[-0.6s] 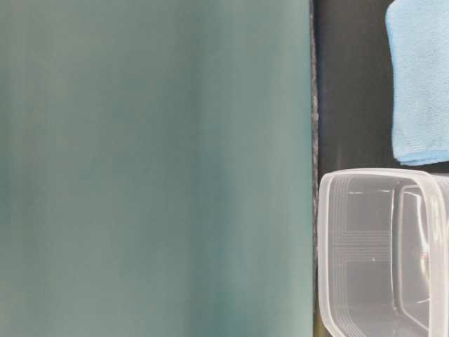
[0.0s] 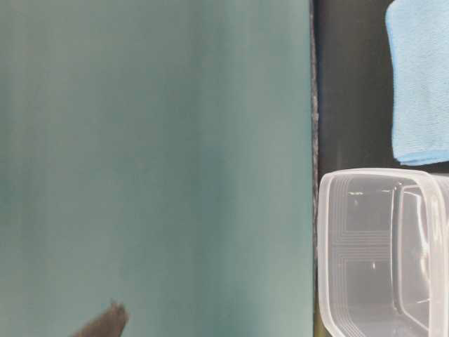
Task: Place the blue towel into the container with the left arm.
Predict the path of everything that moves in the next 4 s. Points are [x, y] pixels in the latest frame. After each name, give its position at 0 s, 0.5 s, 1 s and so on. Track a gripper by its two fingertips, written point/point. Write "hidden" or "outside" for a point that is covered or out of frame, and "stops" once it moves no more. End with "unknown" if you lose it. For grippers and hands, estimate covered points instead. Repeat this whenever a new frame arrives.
blue towel: [421, 81] [421, 81] [421, 81] [422, 81] [424, 80] [371, 87] [201, 139] [246, 236] [286, 249]
robot gripper: [125, 309]/[115, 303] [205, 210]/[198, 204] [285, 111]/[280, 106] [350, 84]/[346, 75] [411, 73]/[407, 58] [378, 75]/[376, 68] [174, 150]/[172, 145] [222, 247]/[219, 240] [262, 267]/[260, 260]

